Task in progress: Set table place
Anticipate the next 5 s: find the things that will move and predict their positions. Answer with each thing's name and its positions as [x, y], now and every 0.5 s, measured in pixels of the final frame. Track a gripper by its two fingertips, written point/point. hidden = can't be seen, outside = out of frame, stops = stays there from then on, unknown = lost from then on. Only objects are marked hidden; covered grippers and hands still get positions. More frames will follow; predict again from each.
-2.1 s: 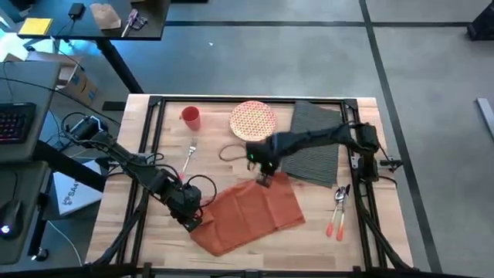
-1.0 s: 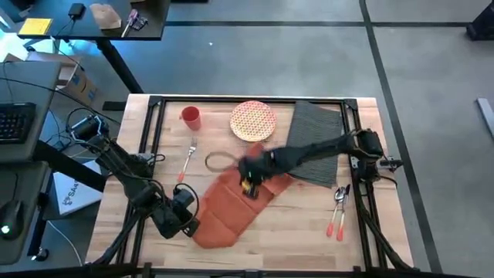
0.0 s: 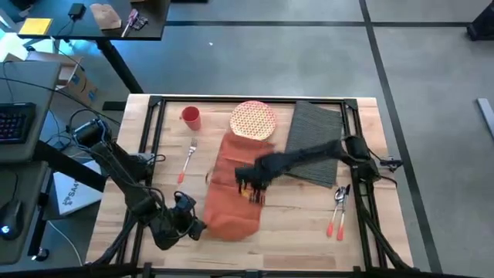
orange cloth napkin: [238, 186] [239, 184] [241, 181] [241, 181] [241, 181] [239, 194] [236, 205] [238, 198] [242, 198] [249, 198] [258, 198]
left gripper: [205, 229]/[206, 225] [211, 225]/[212, 222] [216, 222]/[217, 220] [214, 224]/[215, 222] [213, 226]/[213, 224] [208, 221]/[211, 214] [205, 213]/[209, 199] [210, 199]/[215, 183] [217, 192]/[221, 180] [223, 190]/[227, 179] [227, 184]/[230, 175]
right gripper: [252, 201]/[259, 199] [245, 217]/[252, 216] [238, 230]/[245, 230] [242, 229]/[247, 229] [245, 228]/[250, 227] [247, 232]/[252, 231] [247, 229]/[253, 227] [243, 203]/[249, 199] [245, 201]/[250, 198] [251, 198]/[256, 195] [259, 193]/[263, 190]

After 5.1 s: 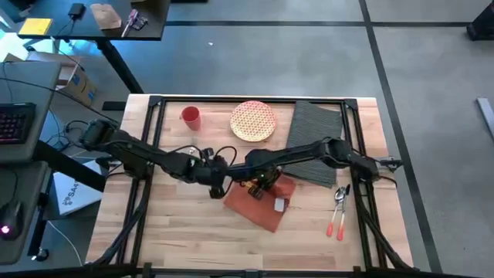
orange cloth napkin: [260, 198] [260, 198] [248, 202] [240, 205] [241, 204] [235, 204] [228, 206] [228, 208] [232, 204] [239, 196] [239, 198]
left gripper: [228, 183]/[230, 175] [233, 192]/[235, 186] [225, 200]/[226, 196] [219, 203]/[220, 200] [220, 209]/[222, 206] [218, 208]/[220, 205] [215, 205]/[218, 201] [215, 208]/[218, 205] [213, 204]/[215, 201] [212, 198]/[215, 193] [217, 202]/[221, 192]
right gripper: [260, 192]/[264, 188] [267, 196]/[270, 192] [262, 205]/[265, 201] [259, 210]/[260, 206] [265, 201]/[266, 197] [263, 202]/[264, 197] [254, 212]/[256, 204] [249, 218]/[251, 210] [255, 210]/[256, 206] [261, 205]/[263, 201] [260, 209]/[262, 206]

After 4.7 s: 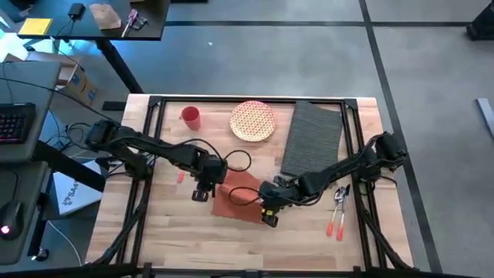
orange cloth napkin: [239, 198] [239, 198] [239, 201] [246, 175] [243, 186] [240, 200] stops
left gripper: [213, 197]/[215, 190] [220, 205]/[225, 194] [220, 207]/[222, 204] [219, 181]/[221, 177] [214, 193]/[216, 188] [214, 203]/[216, 197] [217, 198]/[220, 192] [214, 201]/[217, 196] [212, 204]/[215, 198] [210, 202]/[214, 195] [211, 197]/[215, 190]
right gripper: [260, 208]/[262, 205] [260, 210]/[262, 206] [261, 212]/[262, 208] [270, 188]/[272, 184] [269, 198]/[271, 194] [266, 208]/[268, 203] [266, 205]/[267, 198] [267, 202]/[269, 194] [265, 202]/[267, 195] [257, 208]/[259, 202] [259, 204]/[260, 198]

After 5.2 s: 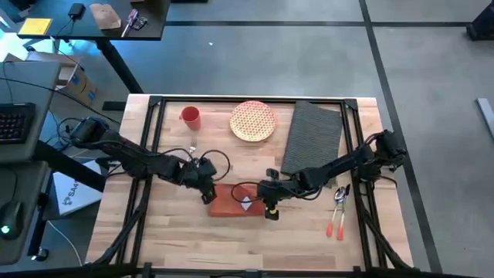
orange cloth napkin: [238, 201] [238, 201] [239, 202] [241, 204] [242, 204] [240, 204] [234, 210] [228, 215] [225, 214] stops
left gripper: [211, 195]/[215, 188] [216, 195]/[219, 189] [222, 196]/[224, 192] [220, 206]/[222, 203] [216, 214]/[218, 211] [216, 213]/[218, 210] [209, 216]/[211, 213] [202, 217]/[204, 213] [195, 217]/[199, 211] [204, 216]/[209, 210] [222, 215]/[228, 211]
right gripper: [260, 202]/[261, 197] [260, 202]/[261, 197] [263, 198]/[264, 195] [265, 196]/[266, 192] [265, 193]/[266, 189] [263, 194]/[264, 190] [257, 200]/[258, 196] [251, 202]/[252, 198] [247, 201]/[249, 196] [256, 199]/[257, 191] [271, 197]/[272, 186]

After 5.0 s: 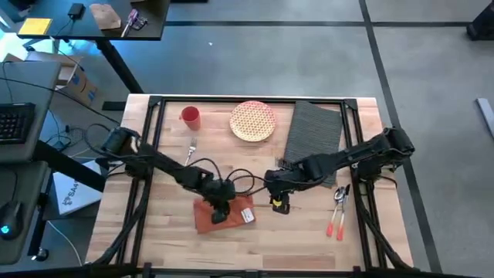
orange cloth napkin: [224, 213] [203, 209] [184, 203] [175, 194] [174, 194] [174, 194] [174, 194] [175, 194] [182, 194] stops
fork with red handle: [188, 160] [188, 160] [186, 160] [182, 160] [180, 159] [178, 162] [177, 168] [171, 191] [182, 196] stops
left gripper: [222, 215]/[228, 211] [202, 213]/[208, 209] [189, 204]/[194, 197] [191, 180]/[195, 168] [191, 159]/[195, 154] [189, 157]/[192, 154] [185, 162]/[188, 160] [179, 178]/[183, 177] [182, 184]/[186, 182] stops
right gripper: [271, 197]/[272, 186] [273, 199]/[275, 188] [274, 199]/[275, 188] [270, 197]/[271, 186] [266, 193]/[268, 183] [266, 193]/[268, 182] [267, 194]/[268, 183] [268, 195]/[269, 184] [269, 195]/[270, 184] [271, 192]/[273, 181] [290, 177]/[294, 166]

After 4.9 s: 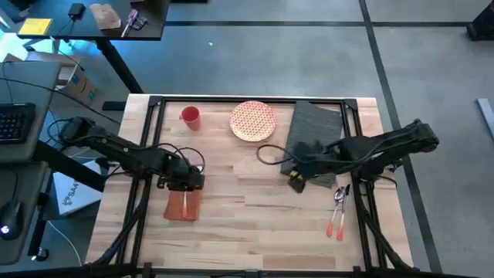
gray ribbed placemat: [312, 144] [312, 144] [312, 144] [304, 137] [285, 203] [275, 227] [267, 246] [267, 246] [267, 246] [263, 235] [258, 227]
left gripper: [184, 184]/[189, 181] [185, 184]/[193, 179] [186, 185]/[196, 178] [187, 185]/[197, 178] [200, 175]/[210, 166] [202, 173]/[206, 164] [204, 171]/[202, 162] [198, 171]/[196, 163] stops
right gripper: [290, 177]/[294, 166] [291, 177]/[294, 167] [291, 176]/[293, 171] [284, 170]/[286, 166] [288, 179]/[320, 180] [293, 199]/[316, 203] [300, 250]/[316, 256] outside outside [285, 274]/[289, 271] [278, 270]/[281, 267]

